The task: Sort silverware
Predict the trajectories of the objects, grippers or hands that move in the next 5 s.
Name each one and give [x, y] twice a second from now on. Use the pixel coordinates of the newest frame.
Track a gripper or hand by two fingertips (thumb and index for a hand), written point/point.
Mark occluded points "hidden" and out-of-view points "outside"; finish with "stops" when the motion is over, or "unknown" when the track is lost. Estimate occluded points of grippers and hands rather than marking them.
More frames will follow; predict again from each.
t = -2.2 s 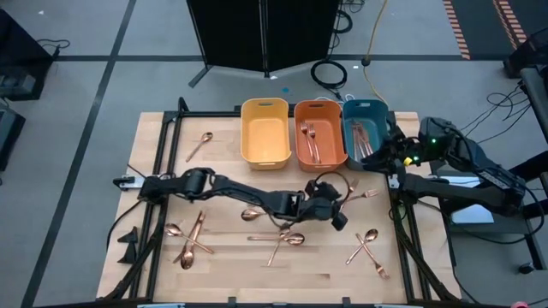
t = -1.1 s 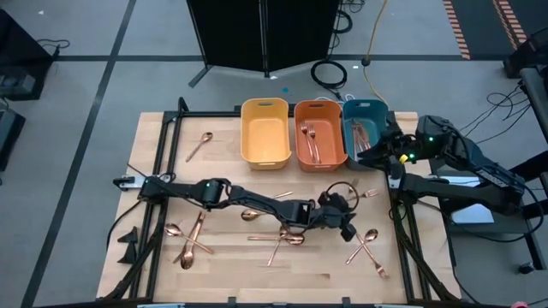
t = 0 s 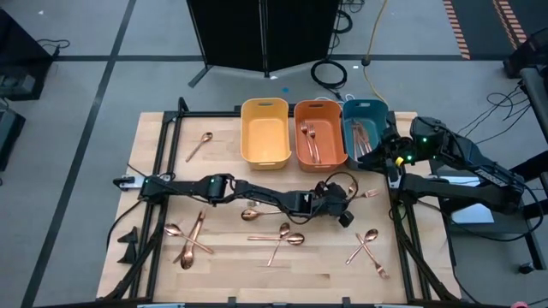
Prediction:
small copper fork: [348, 195] hidden hidden hidden hidden hidden hidden hidden [304, 147] stops
robot's left gripper: [348, 196]/[351, 200] [347, 199]/[350, 203] [341, 202]/[343, 206] [347, 205]/[347, 205] [352, 197]/[352, 197] [338, 155]/[338, 155] [325, 121]/[325, 121] [319, 125]/[322, 124] [324, 120]/[330, 118] [338, 151]/[343, 157] [272, 152]/[275, 160]
robot's right gripper: [357, 166]/[357, 161] [356, 165]/[356, 160] [355, 165]/[356, 160] [355, 165]/[356, 160] [355, 165]/[356, 160] [354, 162]/[354, 156] [352, 149]/[352, 144] [350, 145]/[351, 140] [350, 145]/[351, 141] [353, 153]/[353, 148] [354, 158]/[354, 152]

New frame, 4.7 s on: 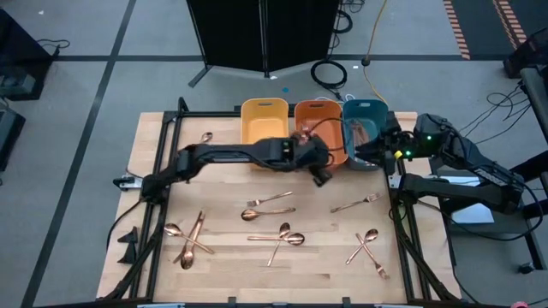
large copper fork: [188, 239] [188, 239] [188, 239] [188, 239] [188, 239] [188, 239] [188, 239] [189, 238] [192, 233] [204, 215] [215, 196]
large copper spoon: [188, 238] [188, 238] [188, 238] [188, 238] [188, 238] [188, 238] [188, 238] [187, 238] [187, 236] [186, 231] [186, 226]
robot's left gripper: [317, 153]/[322, 160] [257, 168]/[260, 177] [203, 189]/[209, 195] [192, 216]/[198, 221] [191, 218]/[197, 223] [190, 222]/[195, 227] [190, 222]/[195, 227] [190, 224]/[195, 229] [196, 227]/[196, 228] [212, 207]/[212, 207] [225, 189]/[225, 189]
robot's right gripper: [354, 155]/[354, 150] [353, 158]/[354, 152] [348, 159]/[349, 153] [334, 157]/[337, 152] [330, 159]/[333, 154] stops

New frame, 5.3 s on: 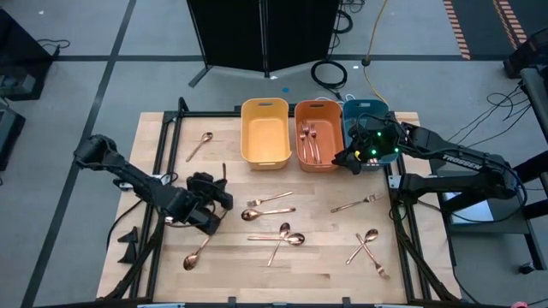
large copper fork: [223, 186] [238, 156] [253, 126] [286, 112] [306, 119] [310, 127] [308, 134] [313, 139] [322, 142] stops
human hand: outside outside outside [239, 297]/[247, 304] [274, 296]/[285, 304] [283, 293]/[296, 302] [286, 287]/[303, 296] [285, 282]/[294, 293] [282, 283]/[290, 295] outside outside
robot's left gripper: [227, 179]/[227, 179] [236, 145]/[236, 145] [249, 113]/[249, 113] [292, 114]/[292, 114] [317, 128]/[317, 128] [313, 136]/[313, 136] [311, 143]/[310, 143] [313, 135]/[310, 138] [316, 118]/[315, 122] [321, 134]/[322, 142] [324, 183]/[325, 190]
robot's right gripper: [331, 162]/[334, 158] [328, 158]/[331, 154] [327, 155]/[329, 151] [326, 144]/[329, 142] [334, 130]/[336, 130] [334, 130]/[336, 130] [334, 130]/[336, 130] [334, 130]/[336, 130] [334, 130]/[336, 130] [338, 136]/[338, 134] [341, 158]/[340, 154]

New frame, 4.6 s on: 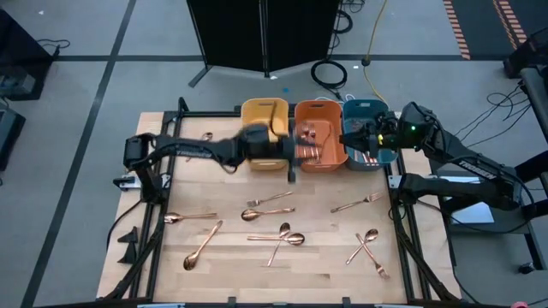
robot's left gripper: [323, 149]/[323, 157] [327, 189]/[328, 197] [355, 195]/[357, 202] [353, 193]/[356, 199] [355, 192]/[359, 202] [350, 193]/[354, 203] [348, 201]/[351, 211] [346, 201]/[348, 208] [344, 202]/[345, 204] [349, 200]/[350, 201] [353, 199]/[353, 199]
robot's right gripper: [339, 140]/[339, 137] [343, 160]/[342, 156] [347, 166]/[346, 161] [347, 167]/[348, 162] [346, 165]/[346, 160] [343, 156]/[344, 151] [342, 156]/[343, 151] [339, 156]/[340, 151] [339, 156]/[340, 151] [340, 157]/[340, 151] [346, 155]/[345, 149]

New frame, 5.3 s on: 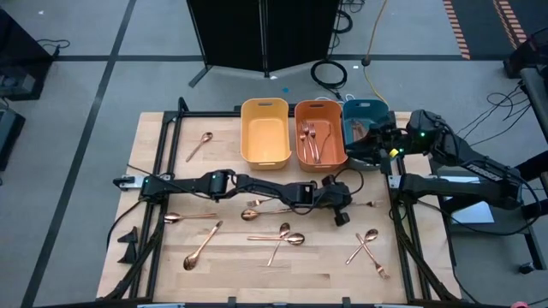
robot's left gripper: [352, 198]/[352, 198] [358, 201]/[359, 204] [354, 199]/[357, 208] [349, 206]/[349, 207] [352, 202]/[352, 203] [354, 199]/[354, 199] [352, 198]/[352, 198] [350, 199]/[350, 199] [346, 202]/[346, 202] stops

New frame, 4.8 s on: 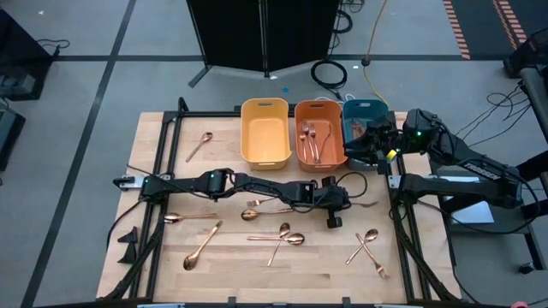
large copper fork: [355, 203] [355, 204] [355, 205] hidden hidden hidden hidden hidden [322, 145] stops
robot's left gripper: [345, 204]/[345, 204] [345, 205]/[345, 205] [342, 205]/[342, 208] [342, 204]/[342, 204] [333, 172]/[333, 172] [313, 140]/[313, 140] [309, 131]/[311, 132] [315, 128]/[321, 132] [309, 199]/[311, 207] [270, 185]/[272, 193] [260, 179]/[262, 187]
robot's right gripper: [344, 154]/[343, 147] [344, 153]/[343, 147] [344, 153]/[343, 147] [344, 153]/[343, 147] [355, 135]/[352, 128] [352, 131]/[350, 123] [350, 134]/[348, 126] [349, 138]/[347, 130] [350, 154]/[348, 147] [348, 165]/[345, 157] [330, 172]/[330, 163]

